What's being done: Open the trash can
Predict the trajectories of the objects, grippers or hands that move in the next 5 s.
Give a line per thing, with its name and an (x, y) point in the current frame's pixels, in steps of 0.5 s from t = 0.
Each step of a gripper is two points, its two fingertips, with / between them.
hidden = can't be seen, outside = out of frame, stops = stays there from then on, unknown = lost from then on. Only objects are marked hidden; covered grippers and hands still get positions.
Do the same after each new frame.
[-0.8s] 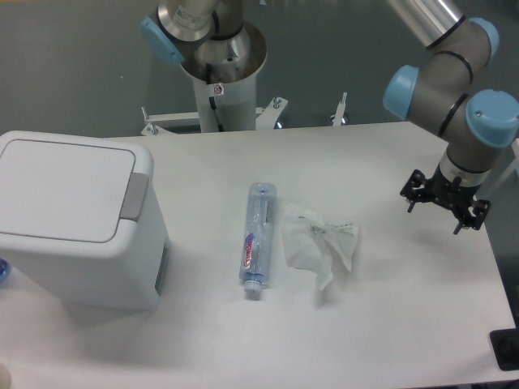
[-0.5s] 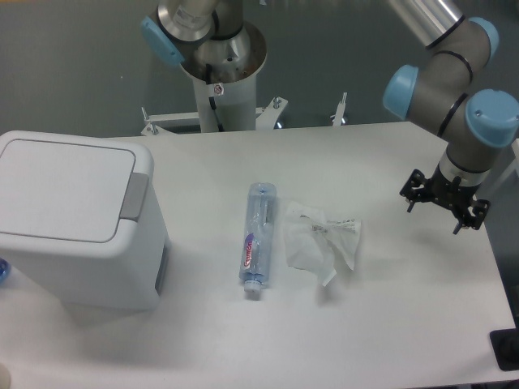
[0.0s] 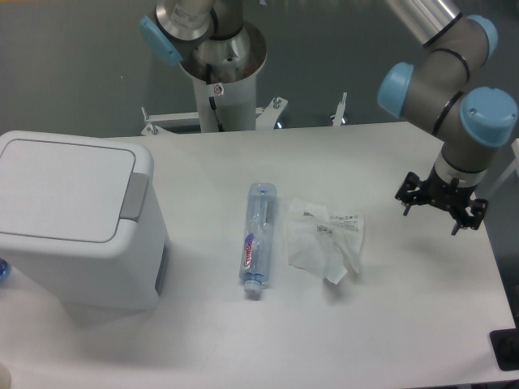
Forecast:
white trash can lid: (63, 190) (63, 190) (63, 190) (63, 190) (63, 190) (63, 190) (63, 190) (63, 190) (63, 190) (33, 176) (8, 165)
gripper: (452, 237)/(408, 220) (407, 260)/(358, 253) (354, 268)/(303, 263) (309, 256)/(253, 251) (217, 223)/(158, 210) (205, 222)/(145, 209) (205, 230)/(147, 217) (205, 230)/(147, 218) (199, 226)/(140, 214) (194, 227)/(136, 215) (194, 228)/(137, 216)

